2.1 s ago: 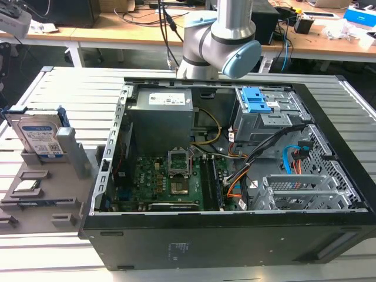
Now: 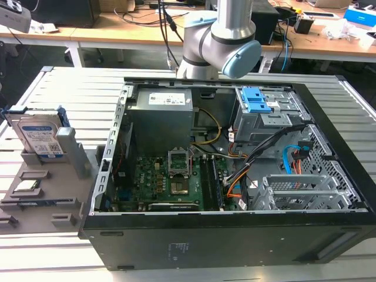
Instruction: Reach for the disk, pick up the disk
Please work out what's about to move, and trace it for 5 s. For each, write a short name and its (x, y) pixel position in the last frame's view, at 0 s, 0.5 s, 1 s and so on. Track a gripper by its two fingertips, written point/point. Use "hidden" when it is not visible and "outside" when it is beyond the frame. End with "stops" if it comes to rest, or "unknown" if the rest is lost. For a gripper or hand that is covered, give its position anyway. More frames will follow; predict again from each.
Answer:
black two-finger gripper: (0, 116)/(7, 106) (0, 116)/(8, 103) (0, 116)/(9, 100) (0, 116)/(11, 97) (0, 115)/(12, 95) (1, 115)/(16, 95) (3, 116)/(21, 96) (7, 119)/(25, 100) (11, 122)/(28, 103) (15, 124)/(32, 106) (20, 127)/(35, 110)

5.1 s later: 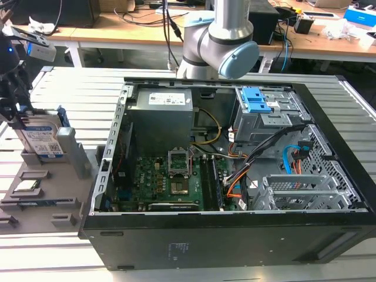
black two-finger gripper: (21, 127)/(36, 110) (22, 130)/(37, 112) (23, 131)/(38, 113) (23, 131)/(37, 114) (24, 130)/(32, 116) (24, 130)/(30, 118) (25, 129)/(30, 118) (25, 129)/(30, 118) (24, 128)/(29, 117) (23, 127)/(28, 116) (21, 124)/(27, 113)

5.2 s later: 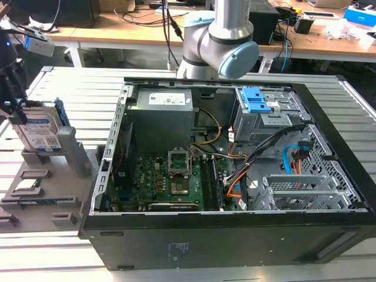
hard disk in blue caddy: (40, 127) (37, 122) (35, 118) (33, 115) (32, 112) (29, 106) (27, 101) (24, 95) (22, 91) (21, 87) (19, 83)
black two-finger gripper: (21, 123)/(26, 112) (16, 117)/(22, 106) (14, 113)/(20, 102) (11, 108)/(17, 97) (9, 105)/(15, 93) (5, 99)/(11, 88) (3, 94)/(9, 82) (0, 87)/(5, 76) (0, 82)/(3, 71) outside outside

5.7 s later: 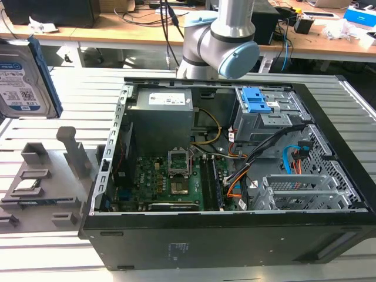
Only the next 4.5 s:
hard disk in blue caddy: (16, 78) (14, 72) (11, 66) (8, 60) (6, 53) (3, 47) (2, 42) (0, 36) (0, 31) (0, 26)

